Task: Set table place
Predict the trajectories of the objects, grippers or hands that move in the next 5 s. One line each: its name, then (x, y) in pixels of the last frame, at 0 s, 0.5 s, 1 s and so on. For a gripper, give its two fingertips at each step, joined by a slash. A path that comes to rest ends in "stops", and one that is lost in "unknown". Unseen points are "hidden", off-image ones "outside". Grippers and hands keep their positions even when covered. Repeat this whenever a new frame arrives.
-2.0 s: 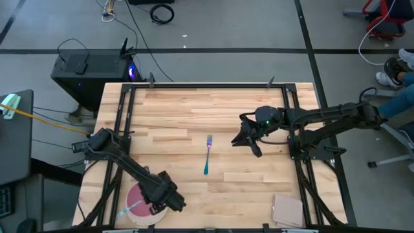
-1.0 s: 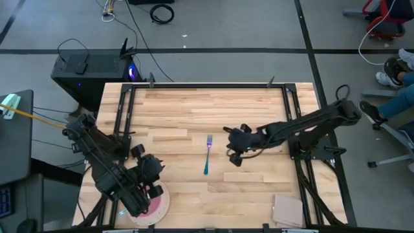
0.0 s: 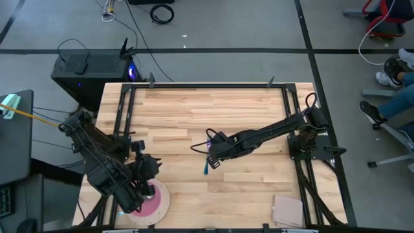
iridescent metal fork: (208, 154) (208, 154) (208, 154) (207, 154) (207, 154) (206, 154) (205, 156) (201, 162) (193, 167) (188, 177) (180, 186)
robot's left gripper: (161, 159)/(161, 162) (160, 159)/(161, 163) (158, 164)/(158, 168) (157, 166)/(157, 169) (157, 166)/(157, 169) (157, 166)/(157, 169) (157, 166)/(157, 169) (157, 166)/(157, 169) (155, 169)/(155, 171) stops
robot's right gripper: (218, 153)/(218, 153) (213, 153)/(213, 153) (206, 152)/(206, 152) (204, 153)/(208, 152) (207, 155)/(210, 154) (208, 156)/(209, 156) (207, 156)/(207, 156) (203, 162)/(203, 161) (194, 167)/(194, 167) (187, 176)/(187, 176) (178, 187)/(178, 187)

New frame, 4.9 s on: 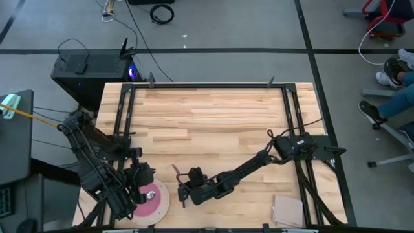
robot's left gripper: (155, 170)/(155, 171) (154, 171)/(154, 173) (154, 171)/(154, 173) (154, 171)/(154, 172) (154, 171)/(154, 171) (145, 161)/(145, 162) (146, 158)/(146, 158) (166, 170)/(166, 170) (152, 135)/(152, 135) (133, 125)/(133, 126) (128, 123)/(128, 124)
robot's right gripper: (180, 185)/(180, 185) (179, 188)/(179, 188) (179, 189)/(179, 189) (178, 190)/(180, 189) (183, 183)/(183, 182) (198, 170)/(198, 170) (230, 171)/(230, 171) (255, 147)/(255, 147) (278, 133)/(278, 133) (293, 124)/(293, 124) (302, 118)/(302, 118)

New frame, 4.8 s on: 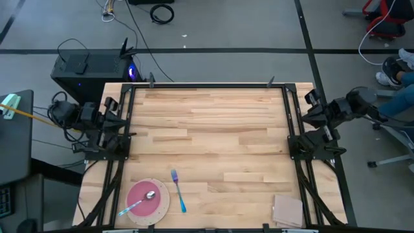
robot's left gripper: (129, 124)/(129, 124) (128, 121)/(128, 121) (131, 119)/(131, 120) (143, 130)/(143, 130) (152, 139)/(152, 139) (158, 144)/(158, 144) stops
robot's right gripper: (300, 120)/(299, 120) (301, 119)/(301, 119) (309, 114)/(309, 114) (298, 124)/(298, 124) (283, 142)/(283, 142) (270, 157)/(270, 157) stops

